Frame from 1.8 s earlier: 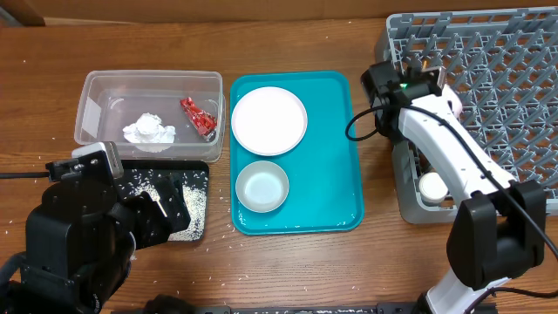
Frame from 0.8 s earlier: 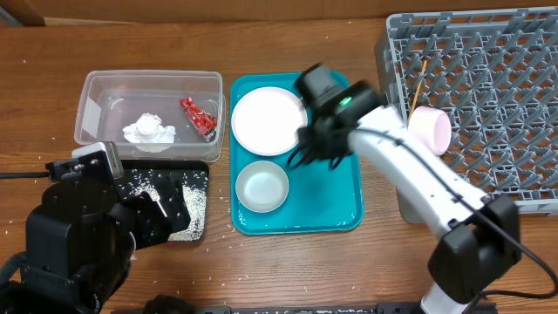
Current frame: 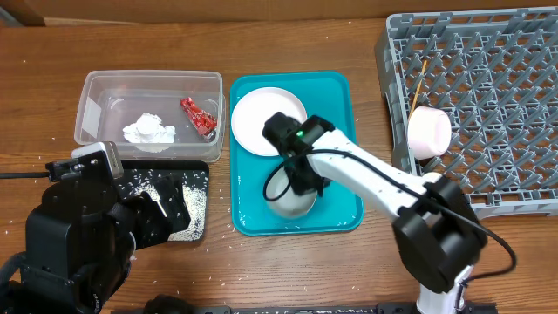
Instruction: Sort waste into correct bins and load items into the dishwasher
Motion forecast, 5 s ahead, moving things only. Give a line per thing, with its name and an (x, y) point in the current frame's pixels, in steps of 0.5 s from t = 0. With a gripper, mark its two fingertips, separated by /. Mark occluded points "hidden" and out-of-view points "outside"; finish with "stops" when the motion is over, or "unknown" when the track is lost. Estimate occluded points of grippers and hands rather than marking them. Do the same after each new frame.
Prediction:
small grey-white bowl: (290, 193) (346, 144) (402, 96) (445, 61) (435, 76) (424, 91) (421, 95) stops
pale pink plate: (269, 121) (269, 121) (269, 121) (269, 121) (269, 121) (269, 121) (295, 102) (328, 78) (361, 54) (395, 61) (430, 75)
pink bowl: (429, 133) (428, 134) (428, 136) (427, 137) hidden hidden hidden hidden (435, 146) stops
small white cup: (433, 188) (433, 188) (433, 188) (433, 188) hidden hidden hidden hidden (452, 200) stops
robot's right gripper: (320, 177)/(320, 177) (433, 50)/(434, 50) (477, 56)/(477, 56) (451, 67)/(454, 66) (418, 82)/(437, 75) (354, 99)/(388, 90) (299, 135)/(321, 138) (310, 144)/(311, 145) (376, 87)/(376, 87) (508, 51)/(508, 52) (531, 53)/(532, 53)

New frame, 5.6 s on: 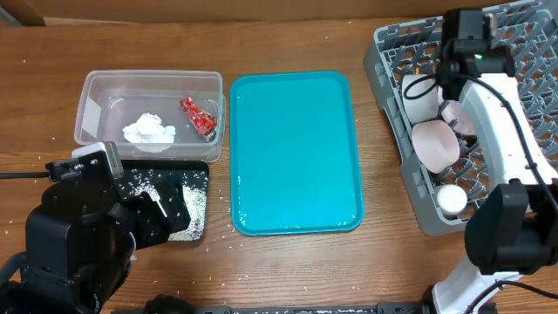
robot's left gripper: (120, 195)/(179, 177) (120, 195)/(179, 177) (120, 195)/(179, 177) (120, 195)/(179, 177) (120, 195)/(179, 177) (120, 195)/(179, 177) (120, 195)/(179, 177) (120, 195)/(179, 177) (120, 195)/(179, 177) (87, 163)/(140, 135) (126, 166)/(179, 164)
robot's right gripper: (495, 74)/(507, 71) (423, 85)/(448, 76) (350, 81)/(400, 78) (356, 94)/(407, 90) (415, 104)/(479, 81) (382, 173)/(430, 153) (372, 194)/(415, 174) stops

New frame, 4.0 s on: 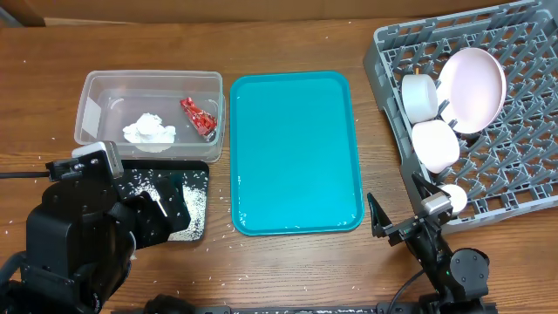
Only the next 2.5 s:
robot's left gripper: (120, 195)/(179, 177) (87, 163)/(140, 135) (126, 166)/(179, 164) (148, 175)/(196, 176) (161, 185)/(204, 185) (161, 185)/(204, 185)

